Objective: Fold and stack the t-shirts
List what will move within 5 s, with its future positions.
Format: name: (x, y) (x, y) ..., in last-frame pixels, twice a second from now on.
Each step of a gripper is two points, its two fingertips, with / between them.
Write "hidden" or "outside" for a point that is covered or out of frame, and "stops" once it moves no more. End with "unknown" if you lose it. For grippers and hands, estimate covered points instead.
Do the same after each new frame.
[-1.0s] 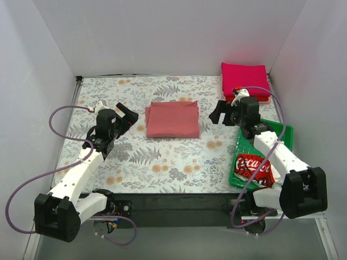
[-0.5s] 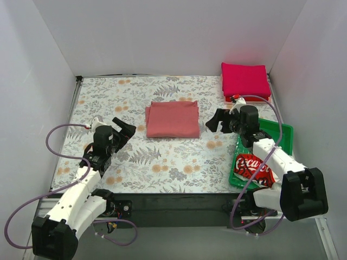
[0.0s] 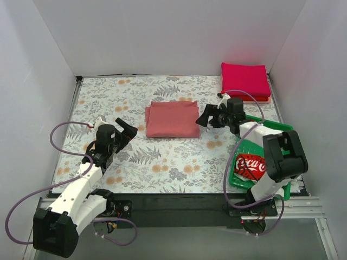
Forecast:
folded salmon-pink t-shirt: (172, 119) (172, 119) (170, 119) (185, 113) (207, 97) (230, 78) (234, 68) (238, 72) (240, 76) (243, 77) (244, 77)
robot's left gripper: (124, 141)/(136, 128) (124, 141)/(136, 129) (124, 141)/(135, 129) (122, 140)/(133, 128) (115, 116)/(126, 106) (116, 114)/(128, 103) (116, 113)/(129, 103) (117, 112)/(130, 102) (120, 112)/(133, 102) (119, 112)/(134, 102) (121, 119)/(136, 109)
robot's right gripper: (196, 121)/(208, 122) (185, 119)/(195, 119) (187, 118)/(187, 118) (204, 105)/(204, 105) (221, 82)/(222, 82) (241, 57)/(242, 57) (244, 51)/(245, 50) (254, 57)/(254, 57) (259, 67)/(264, 66) (254, 71)/(272, 70) (219, 96)/(239, 93)

